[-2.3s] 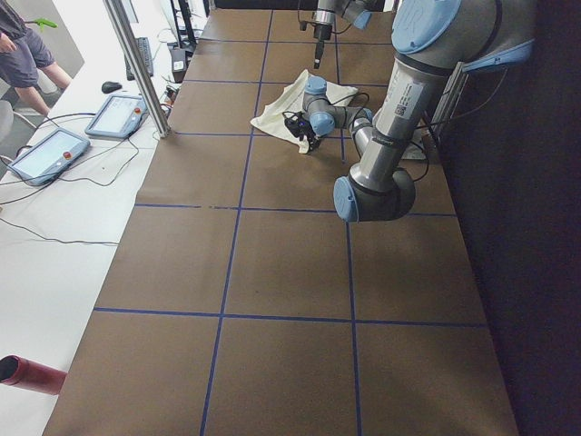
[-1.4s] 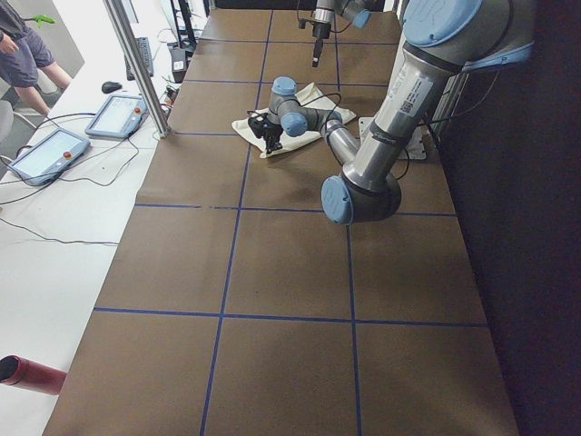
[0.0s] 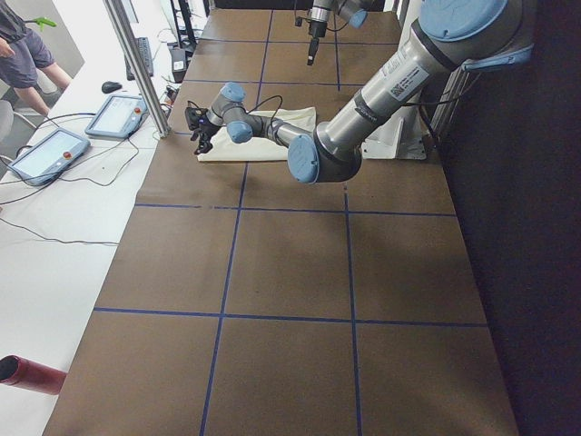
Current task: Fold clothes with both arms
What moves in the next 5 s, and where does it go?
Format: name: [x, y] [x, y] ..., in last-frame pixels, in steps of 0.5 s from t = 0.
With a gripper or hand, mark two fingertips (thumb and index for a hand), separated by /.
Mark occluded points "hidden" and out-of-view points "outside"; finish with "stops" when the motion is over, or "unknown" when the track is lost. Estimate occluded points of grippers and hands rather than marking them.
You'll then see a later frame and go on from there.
robot's left gripper: [197, 154]/[194, 142] [211, 151]/[208, 134] [266, 131]/[265, 112] [285, 130]/[283, 111] [286, 132]/[284, 113] [286, 131]/[284, 112] [287, 130]/[285, 111] [289, 126]/[287, 107] stops
robot's right gripper: [309, 66]/[311, 64] [304, 73]/[306, 69] [300, 96]/[300, 86] [302, 120]/[299, 106] [303, 121]/[300, 107] [303, 119]/[299, 105] [299, 115]/[296, 101] [288, 102]/[286, 89] [270, 105]/[268, 92] [259, 116]/[257, 103] [257, 116]/[255, 102]

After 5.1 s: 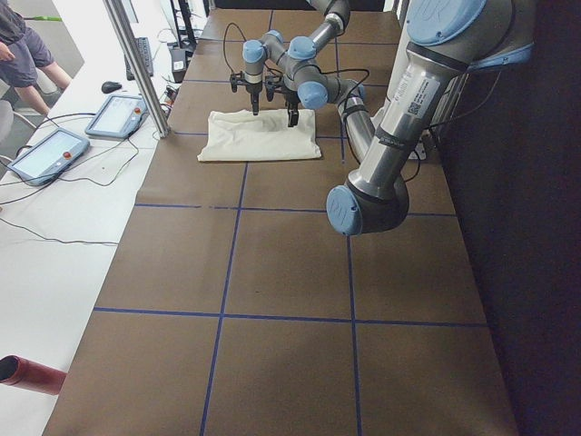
robot's left gripper: [290, 126]/[288, 107] [291, 123]/[289, 104] [310, 122]/[304, 103] [329, 133]/[320, 117] [324, 148]/[315, 134] [322, 156]/[314, 143] [320, 159]/[311, 146] [317, 158]/[311, 149] [315, 153]/[314, 151] [315, 146]/[314, 145] [314, 144]/[314, 143]
robot's right gripper: [256, 115]/[254, 101] [246, 103]/[244, 90] [247, 99]/[246, 89] [258, 92]/[258, 84] [260, 92]/[262, 84] [261, 92]/[262, 84] [261, 93]/[263, 85] [262, 94]/[263, 86] [262, 94]/[263, 86] [273, 101]/[277, 92] [295, 108]/[303, 101]

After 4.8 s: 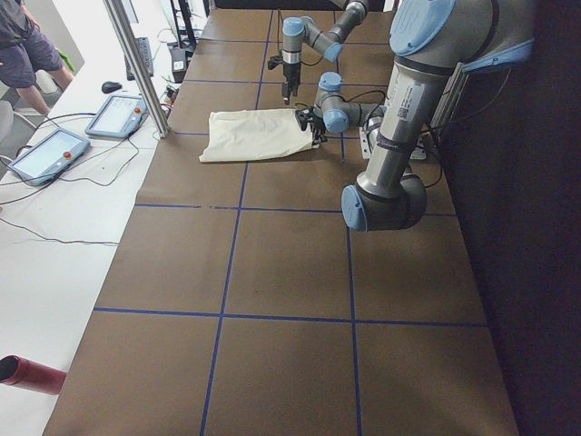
cream cloth garment: [260, 134] [260, 134] [260, 134] [260, 134] [260, 134] [260, 134] [260, 134] [262, 133] [271, 132] [285, 131] [279, 134]
hand on the left: outside outside [20, 52]/[15, 56] outside outside outside outside [15, 98]/[10, 103] [23, 106]/[16, 111] [18, 107]/[12, 113] [14, 105]/[9, 110]
hand on the right: outside outside [71, 28]/[73, 33] [66, 35]/[68, 40] [61, 43]/[64, 47] [58, 50]/[62, 54] [60, 56]/[65, 61] [53, 55]/[58, 60] [34, 46]/[39, 52] [22, 44]/[26, 51] [23, 51]/[27, 57]
robot's left gripper: [314, 144]/[314, 143] [314, 144]/[314, 143] [314, 144]/[314, 143] [314, 144]/[314, 143] [314, 144]/[314, 143] [314, 144]/[314, 143] [314, 144]/[314, 143] [315, 141]/[315, 140] [330, 130]/[330, 129] [345, 126]/[344, 125] [322, 121]/[322, 120]
robot's right gripper: [287, 105]/[294, 97] [303, 114]/[312, 105] [305, 118]/[315, 108] [305, 122]/[314, 111] [306, 122]/[315, 112] [306, 121]/[313, 113] [308, 118]/[308, 117] [308, 115]/[309, 115] [324, 108]/[324, 108] [333, 105]/[333, 105] [307, 102]/[307, 102]

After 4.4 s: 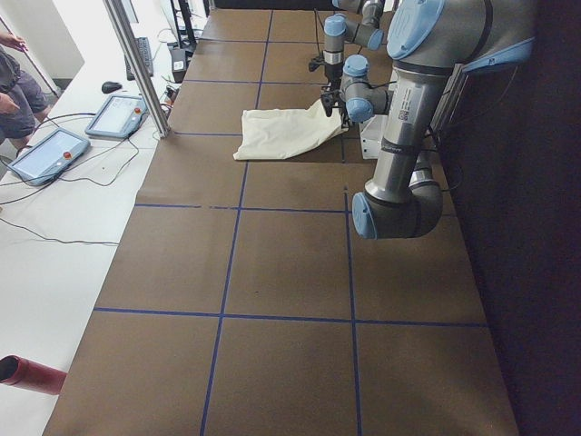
cream cloth garment: [287, 131] [281, 133] [274, 135] [268, 137] [263, 138] [259, 138] [257, 138] [257, 138] [257, 138] [259, 138] [262, 137]
hand on the right: [22, 43]/[26, 49] [22, 49]/[27, 55] [23, 55]/[28, 61] [21, 58]/[25, 64] [13, 53]/[17, 59] [23, 51]/[28, 57] [30, 50]/[36, 55] [29, 48]/[34, 54] [28, 47]/[33, 52] [24, 48]/[29, 53] [20, 50]/[24, 55]
robot's left gripper: [343, 127]/[342, 126] [333, 122]/[333, 121] [288, 123]/[287, 122] [259, 131]/[259, 129] [245, 139]/[245, 138] [239, 144]/[238, 141] [234, 150]/[232, 131] [251, 150]/[248, 130] [260, 151]/[256, 132] [264, 159]/[260, 139] [269, 157]/[265, 138]
robot's right gripper: [333, 105]/[333, 105] [315, 102]/[316, 102] [280, 102]/[281, 102] [257, 112]/[257, 111] [249, 112]/[254, 110] [242, 108]/[251, 103] [236, 99]/[248, 92] [234, 93]/[245, 86] stops

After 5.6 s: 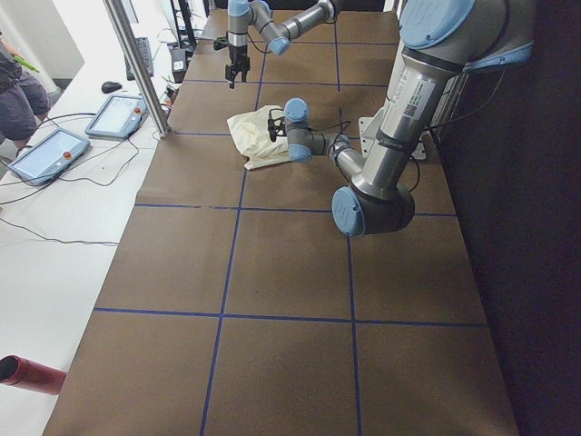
hand on the right: [15, 52]/[18, 57] [13, 50]/[17, 55] [13, 42]/[15, 48] [12, 31]/[13, 38] [12, 19]/[10, 27] [10, 14]/[10, 22] [14, 14]/[15, 22] [20, 15]/[21, 23] [25, 16]/[28, 23] stops
robot's left gripper: [294, 150]/[291, 130] [299, 148]/[296, 129] [300, 149]/[297, 130] [305, 141]/[302, 122] [298, 132]/[298, 131] [294, 135]/[294, 135] [295, 141]/[295, 141] [302, 145]/[302, 145] [302, 148]/[302, 148] [296, 146]/[294, 135] [276, 151]/[274, 130]

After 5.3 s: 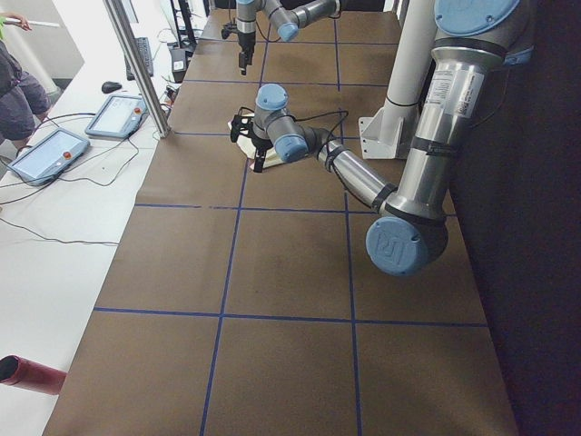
hand on the left: outside outside outside outside outside [6, 66]/[4, 73] [7, 69]/[4, 76] [5, 80]/[2, 85] [7, 80]/[3, 86] [7, 65]/[4, 72] [7, 54]/[5, 61]
hand on the right: [25, 21]/[30, 29] [21, 14]/[26, 20] [17, 8]/[23, 11] [13, 1]/[19, 2] [20, 3]/[26, 7] [27, 5]/[33, 11] outside outside outside outside outside
robot's left gripper: [259, 168]/[263, 147] [228, 228]/[244, 208] [240, 271]/[259, 248] [235, 295]/[248, 266] [240, 321]/[251, 289] [242, 320]/[253, 289] [253, 317]/[262, 286] [261, 312]/[269, 281] stops
robot's right gripper: [244, 78]/[250, 69] [256, 35]/[256, 25] [278, 13]/[276, 6] [282, 10]/[281, 3] [285, 5]/outside stops

